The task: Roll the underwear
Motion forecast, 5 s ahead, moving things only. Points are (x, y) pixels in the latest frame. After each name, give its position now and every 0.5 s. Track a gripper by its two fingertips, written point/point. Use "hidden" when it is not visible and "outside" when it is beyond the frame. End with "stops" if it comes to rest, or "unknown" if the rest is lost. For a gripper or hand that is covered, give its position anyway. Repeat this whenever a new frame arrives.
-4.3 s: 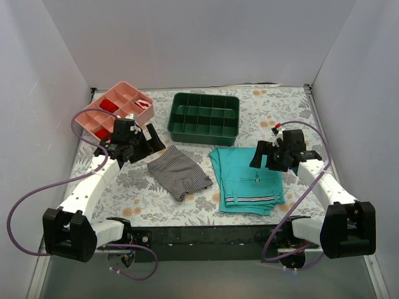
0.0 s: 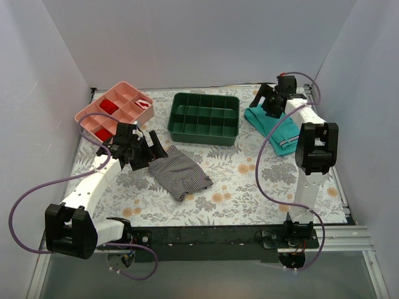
folded teal shorts: (279, 126) (280, 125) (282, 124) (284, 122) stops
robot's left gripper: (149, 164)/(167, 155) (149, 165)/(167, 155) (149, 164)/(168, 154) (146, 161)/(164, 151) (134, 170)/(151, 156) (120, 180)/(132, 162) (120, 177)/(132, 158) (118, 176)/(129, 157) (118, 177)/(130, 158) (125, 175)/(137, 157) (141, 170)/(152, 155)
robot's right gripper: (252, 106)/(266, 114) (252, 106)/(267, 114) (256, 103)/(270, 110) (252, 111)/(270, 113) (198, 163)/(213, 157) (163, 164)/(177, 157) (147, 164)/(161, 157) (146, 168)/(157, 162) (152, 164)/(157, 162) (164, 156)/(164, 156) (199, 154)/(199, 154)

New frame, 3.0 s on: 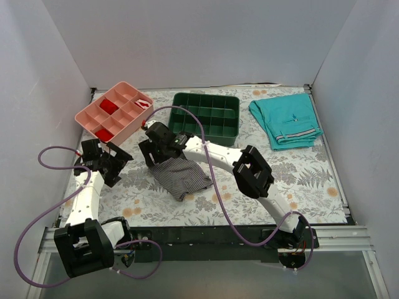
grey striped underwear: (179, 173) (179, 173) (179, 174) (180, 173) (181, 173) (182, 173) (182, 173) (182, 173) (182, 171) (185, 159) (185, 173)
robot's left gripper: (120, 177)/(132, 158) (118, 176)/(129, 157) (118, 177)/(130, 158) (127, 174)/(138, 157) (143, 170)/(153, 155) (148, 164)/(155, 156) (151, 164)/(156, 158) (154, 162)/(156, 160) (156, 156)/(157, 155) (153, 139)/(153, 139) (145, 153)/(146, 152)
robot's right gripper: (147, 164)/(160, 157) (145, 167)/(157, 161) (152, 164)/(156, 162) (165, 155)/(165, 155) (200, 155)/(200, 155) (200, 154)/(200, 154) (202, 152)/(202, 152) (201, 152)/(201, 152) (201, 152)/(201, 152) (213, 145)/(213, 145) (226, 167)/(226, 167)

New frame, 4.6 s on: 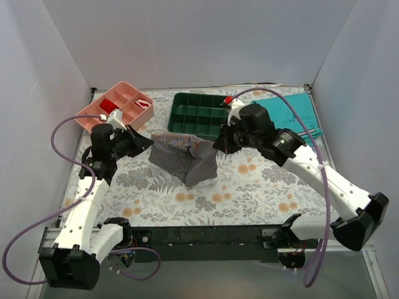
grey striped underwear: (185, 157) (185, 176) (192, 181) (200, 177) (201, 176) (206, 171) (206, 171) (206, 171) (205, 176) (205, 183) (205, 185)
robot's left gripper: (152, 141)/(153, 141) (144, 154)/(145, 153) (146, 165)/(147, 164) (157, 156)/(158, 156) (164, 152)/(165, 151) (163, 148)/(168, 145) (158, 150)/(169, 142) (169, 177)/(176, 172) (168, 186)/(172, 182) (163, 191)/(171, 184) (176, 158)/(183, 154)
robot's right gripper: (214, 145)/(214, 145) (227, 168)/(227, 168) (240, 167)/(240, 167) (243, 152)/(243, 152) (242, 150)/(242, 150) (240, 145)/(246, 146) (241, 145)/(246, 145) (232, 185)/(232, 185) (235, 193)/(235, 193) (239, 199)/(239, 199) (224, 179)/(224, 179)

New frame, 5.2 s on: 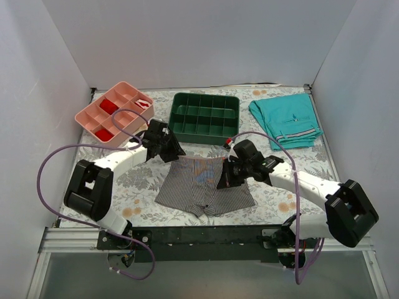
robot's left gripper: (179, 157)/(185, 154) (181, 159)/(186, 156) (180, 154)/(185, 153) (178, 149)/(185, 146) (178, 162)/(183, 160) (180, 155)/(184, 153) (176, 157)/(184, 154) (172, 178)/(177, 176) (170, 185)/(174, 182) (164, 184)/(171, 179) (167, 153)/(185, 143)
robot's right gripper: (218, 187)/(218, 187) (208, 198)/(208, 198) (212, 206)/(212, 206) (211, 206)/(211, 206) (211, 206)/(211, 206) (211, 206)/(211, 206) (209, 182)/(209, 182) (235, 163)/(235, 163) (232, 164)/(232, 164) (230, 159)/(230, 159) (247, 148)/(255, 149)

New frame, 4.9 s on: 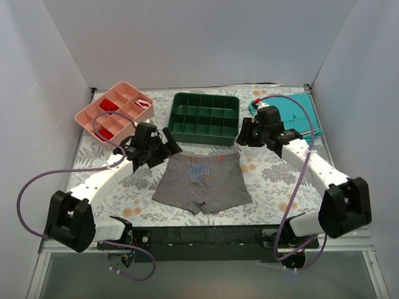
robot's left gripper: (163, 161)/(181, 150) (179, 159)/(197, 150) (175, 163)/(193, 155) (167, 162)/(186, 154) (186, 135)/(205, 127) (224, 149)/(239, 146) (226, 153)/(238, 151) (225, 155)/(235, 153) (224, 155)/(232, 153) (227, 152)/(235, 151) (229, 152)/(234, 151)
robot's right gripper: (237, 141)/(245, 141) (253, 172)/(260, 174) (250, 176)/(257, 177) (250, 182)/(256, 184) (250, 185)/(256, 187) (249, 186)/(254, 187) (248, 188)/(252, 189) stops

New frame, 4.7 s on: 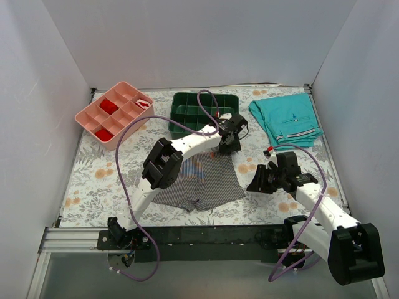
grey striped underwear: (196, 180) (196, 180) (196, 179) (196, 179) (200, 178) (207, 177) (207, 176) (201, 175) (193, 175) (189, 177) (187, 178)
robot's left gripper: (228, 152)/(235, 151) (229, 152)/(233, 152) (230, 153)/(231, 152) (230, 153)/(231, 152) (232, 153)/(233, 153) (238, 144)/(240, 144) (237, 142)/(238, 141) (220, 137)/(221, 136) (196, 134)/(197, 134) (178, 144)/(179, 143) (175, 147)/(176, 147)
robot's right gripper: (247, 188)/(252, 189) (244, 191)/(250, 191) (243, 194)/(249, 195) (243, 194)/(245, 194) (248, 189)/(248, 189) (253, 189)/(253, 189) (249, 185)/(249, 185) (230, 189)/(230, 189) (200, 183)/(200, 183) (182, 186)/(182, 186) (173, 183)/(173, 183)

